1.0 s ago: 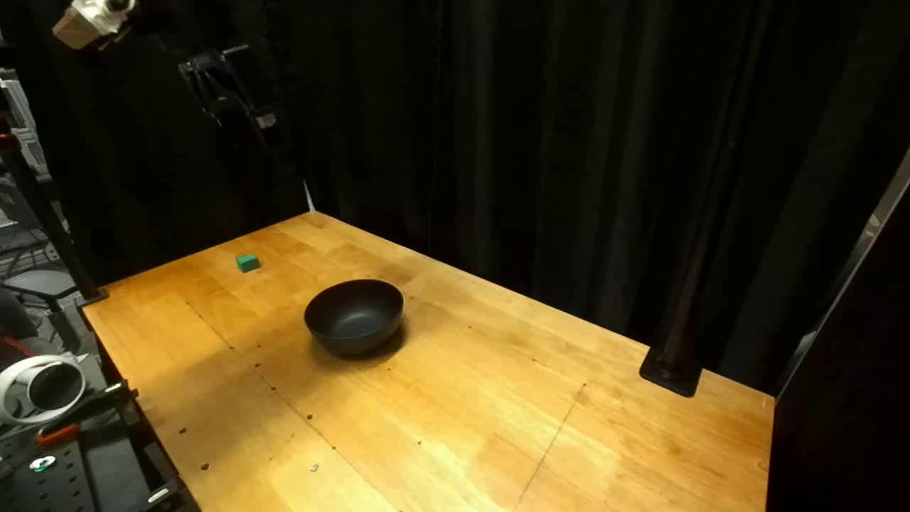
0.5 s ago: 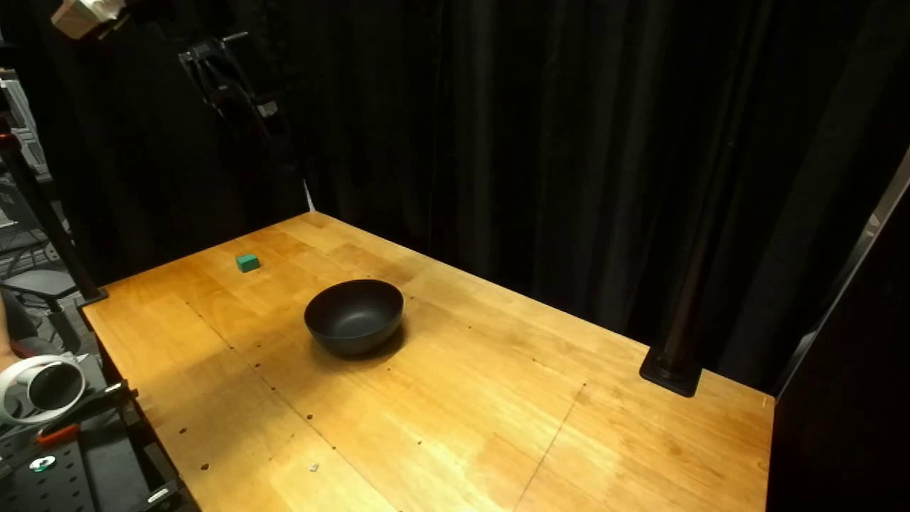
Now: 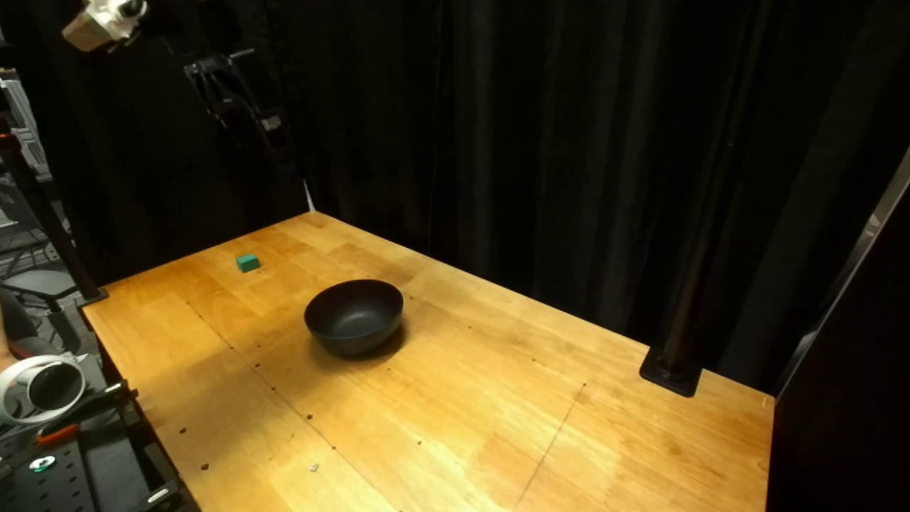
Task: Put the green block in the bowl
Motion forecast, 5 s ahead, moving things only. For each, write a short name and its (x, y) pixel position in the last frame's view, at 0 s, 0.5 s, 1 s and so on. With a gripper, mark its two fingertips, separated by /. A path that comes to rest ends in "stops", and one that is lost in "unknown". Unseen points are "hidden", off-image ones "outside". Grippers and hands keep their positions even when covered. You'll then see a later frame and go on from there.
green block: (247, 263) (247, 263) (247, 263) (248, 263) (251, 262) (254, 261) (258, 260) (259, 260) (261, 260) (311, 252) (347, 270)
gripper: (281, 146)/(250, 145) (294, 200)/(261, 191) (274, 223)/(244, 207) (257, 239)/(227, 221) (240, 259)/(208, 242) (237, 262)/(205, 250) (250, 259)/(222, 251) (264, 259)/(235, 252) (268, 264)/(255, 262) (320, 257)/(309, 257) (355, 274)/(345, 271)

